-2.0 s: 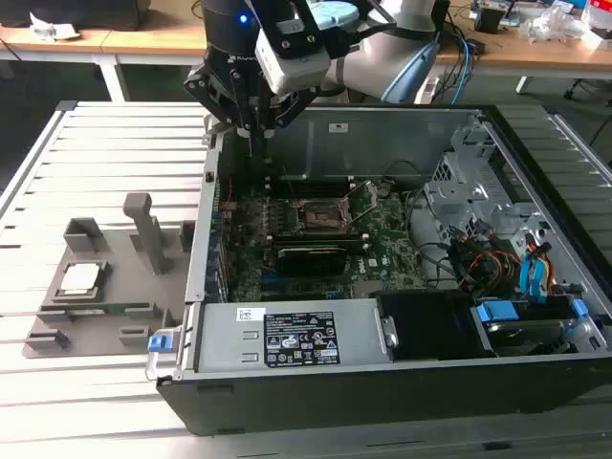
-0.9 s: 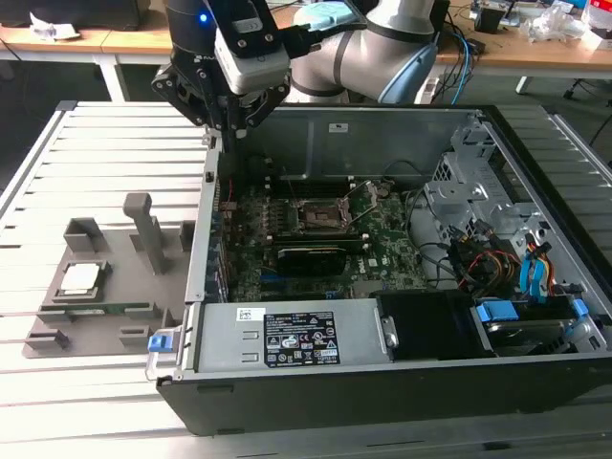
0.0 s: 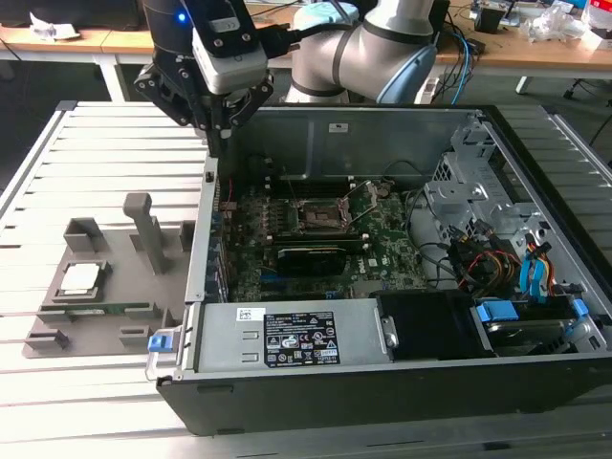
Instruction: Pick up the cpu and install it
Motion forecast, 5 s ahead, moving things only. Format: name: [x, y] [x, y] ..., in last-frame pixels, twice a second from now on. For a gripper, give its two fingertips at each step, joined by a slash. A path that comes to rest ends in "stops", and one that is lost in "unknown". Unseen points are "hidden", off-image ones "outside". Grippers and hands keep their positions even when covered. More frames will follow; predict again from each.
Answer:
gripper: [220, 157]/[220, 157] [214, 157]/[214, 157] [208, 157]/[208, 157] [204, 157]/[204, 157] [199, 157]/[198, 157] [189, 157]/[189, 157] [181, 157]/[181, 157] [173, 157]/[173, 157] [167, 158]/[166, 157] [161, 158]/[160, 158] [155, 158]/[155, 158]

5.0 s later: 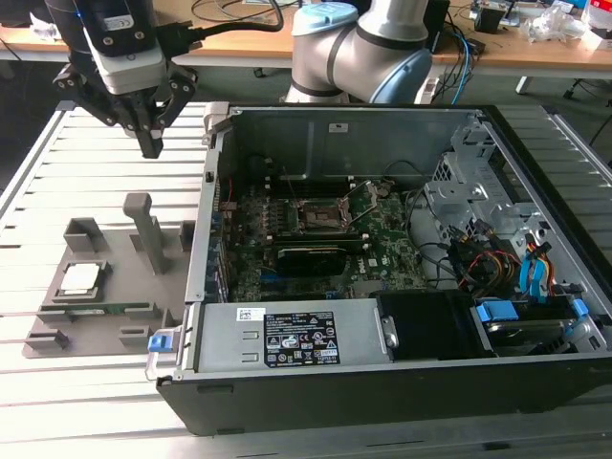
gripper: [155, 158]/[155, 158] [138, 158]/[138, 158] [127, 158]/[127, 158] [117, 158]/[116, 158] [107, 158]/[107, 158] [94, 159]/[93, 159] [83, 159]/[82, 159] [68, 160]/[67, 160] [51, 160]/[51, 160] [41, 160]/[40, 160] [41, 160]/[40, 160]

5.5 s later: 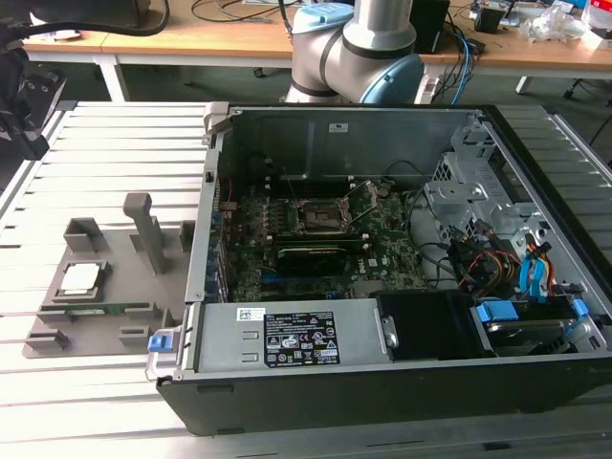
gripper: [40, 160]/[40, 160] [44, 161]/[36, 160] [58, 160]/[21, 159] [60, 160]/[17, 159] [58, 160]/[13, 161] [58, 161]/[14, 162] [59, 162]/[15, 164] [69, 158]/outside [71, 159]/outside [73, 163]/outside [74, 166]/[2, 168]

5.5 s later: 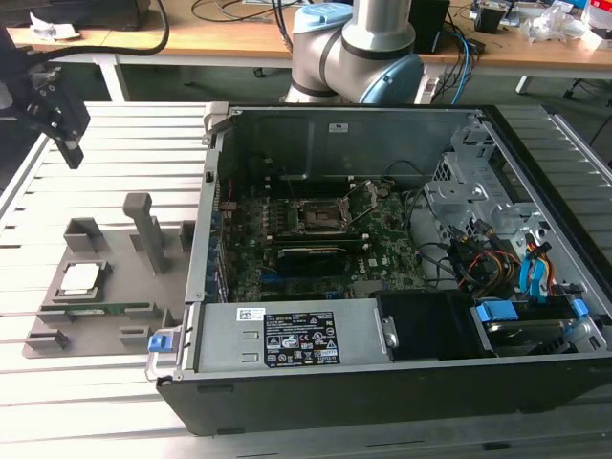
gripper: [76, 170]/[5, 172] [78, 173]/[7, 175] [79, 175]/[9, 177] [80, 177]/[10, 179] [81, 180]/[12, 182] [82, 182]/[13, 184] [83, 183]/[14, 185] [84, 184]/[15, 186] [84, 185]/[16, 188] [85, 187]/[18, 190] [87, 190]/[19, 192]

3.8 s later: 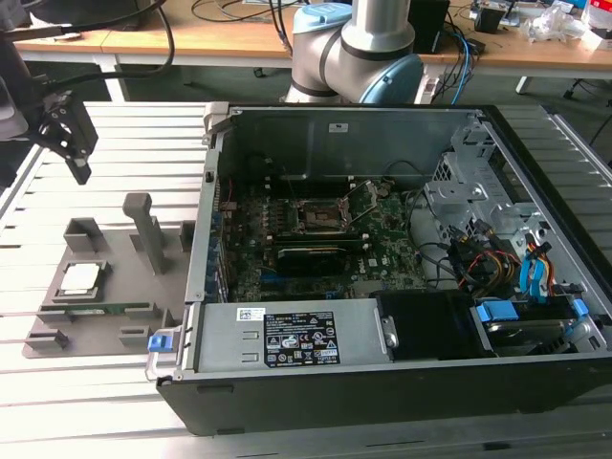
gripper: [84, 185]/[16, 187] [85, 187]/[17, 189] [86, 189]/[18, 191] [87, 191]/[20, 193] [88, 193]/[22, 195] [89, 195]/[23, 197] [93, 203]/[29, 205] [94, 205]/[30, 208] [96, 207]/[31, 209] [97, 209]/[33, 212] [98, 212]/[35, 214]

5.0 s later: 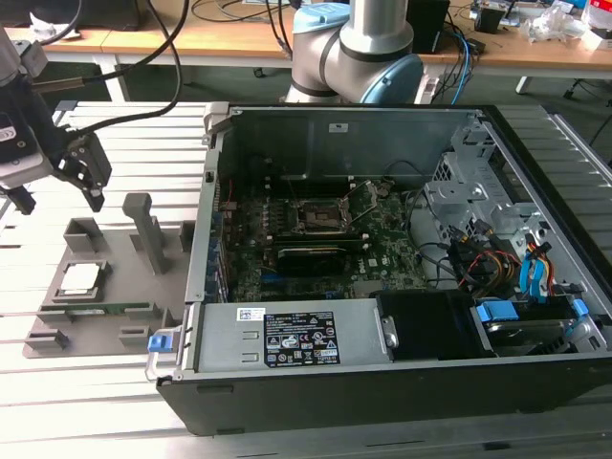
gripper: [98, 212]/[35, 214] [99, 213]/[36, 215] [99, 214]/[36, 216] [100, 215]/[37, 218] [100, 217]/[38, 219] [102, 219]/[40, 222] [103, 222]/[42, 224] [104, 224]/[43, 226] [105, 225]/[44, 228] [106, 227]/[46, 230] [108, 231]/[48, 233]

